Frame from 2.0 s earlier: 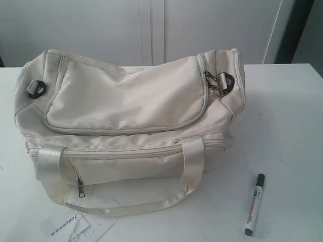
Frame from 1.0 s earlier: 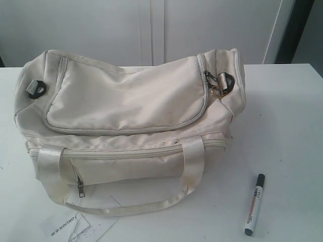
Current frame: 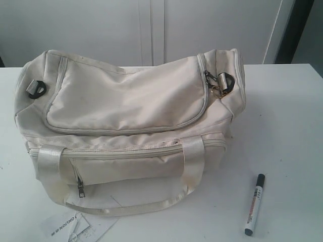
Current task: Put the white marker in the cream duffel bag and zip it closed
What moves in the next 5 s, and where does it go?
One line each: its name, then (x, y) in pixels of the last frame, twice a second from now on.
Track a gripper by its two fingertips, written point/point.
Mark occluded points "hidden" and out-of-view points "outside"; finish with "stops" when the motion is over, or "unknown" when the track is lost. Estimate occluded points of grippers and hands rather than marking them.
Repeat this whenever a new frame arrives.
right gripper: outside outside (262, 49)/(274, 59) (243, 49)/(263, 55) (229, 53)/(255, 58) (228, 59)/(245, 62) (229, 65)/(234, 65) stops

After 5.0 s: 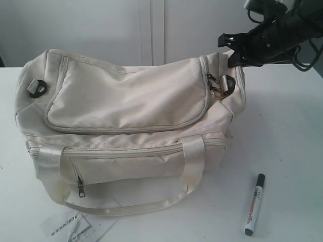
left gripper: outside outside (63, 128)/(79, 103) (116, 121)/(129, 86) (157, 108)/(166, 75) (194, 112)/(207, 90) (199, 108)/(212, 85) (203, 105)/(214, 82) (208, 102)/(217, 82) (210, 99)/(218, 83) (212, 96)/(218, 84)

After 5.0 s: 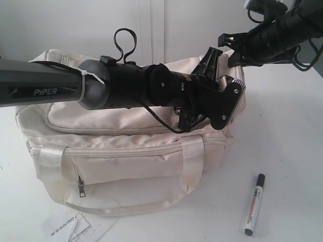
left gripper: (212, 96)/(218, 84) (213, 96)/(217, 88) (214, 96)/(216, 92) (219, 98)/(221, 95) (223, 100)/(225, 97) (222, 104)/(224, 101) (216, 110)/(218, 106) (210, 115)/(212, 111) (206, 120)/(208, 116) (203, 123)/(205, 119) (202, 125)/(204, 120)
right gripper: (229, 65)/(234, 65) (229, 65)/(234, 65) (229, 65)/(234, 65) (229, 65)/(234, 65) (229, 65)/(234, 65) (229, 65)/(234, 65) (229, 64)/(234, 64) (229, 64)/(234, 64) (224, 58)/(232, 61) (214, 45)/(229, 53) (210, 51)/(225, 60)

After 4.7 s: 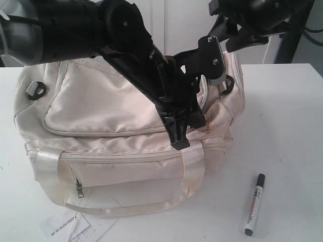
left gripper: (202, 125)/(204, 120) (202, 125)/(204, 120) (202, 125)/(204, 120) (198, 129)/(200, 125) (193, 134)/(195, 130) (187, 131)/(189, 127) (184, 129)/(186, 125) (183, 130)/(185, 126) (183, 129)/(185, 125) (184, 127)/(187, 124) (177, 130)/(179, 127)
right gripper: (210, 39)/(228, 50) (210, 59)/(223, 66) (209, 79)/(218, 82) (210, 79)/(217, 82) (210, 79)/(216, 81) (210, 79)/(216, 81) (209, 65)/(224, 70) (201, 67)/(222, 74) (188, 85)/(208, 93) (193, 94)/(205, 96) (194, 94)/(202, 95)

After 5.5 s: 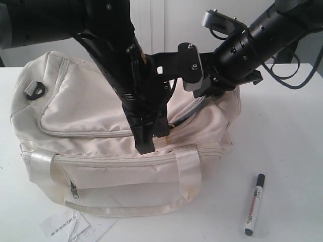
left gripper: (166, 135)/(169, 132) (159, 138)/(161, 134) (151, 138)/(153, 134) (144, 133)/(146, 130) (141, 126)/(143, 122) (138, 124)/(141, 121) (137, 125)/(140, 121) (136, 125)/(139, 121) (132, 126)/(134, 122) (120, 128)/(123, 124) (116, 128)/(119, 124)
right gripper: (195, 95)/(200, 95) (195, 95)/(200, 95) (195, 95)/(200, 95) (195, 94)/(200, 94) (195, 92)/(201, 93) (196, 86)/(208, 88) (193, 85)/(211, 88) (181, 96)/(201, 101) (187, 95)/(193, 96) stops

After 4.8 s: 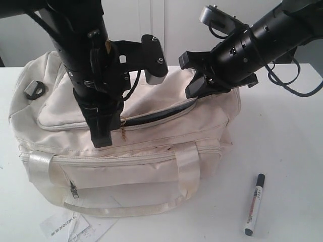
left gripper: (117, 129)/(120, 125) (116, 127)/(118, 124) (113, 128)/(116, 124) (104, 123)/(109, 114) (79, 103)/(86, 85) (91, 122)/(95, 113) (118, 139)/(121, 130) (119, 141)/(122, 133) (130, 148)/(133, 140) (126, 154)/(129, 146) (136, 153)/(139, 145)
right gripper: (187, 95)/(193, 96) (188, 96)/(194, 97) (190, 96)/(197, 97) (190, 94)/(203, 97) (197, 88)/(202, 90) (187, 82)/(190, 87) (182, 80)/(185, 86) (171, 73)/(175, 80) (168, 73)/(172, 80) stops

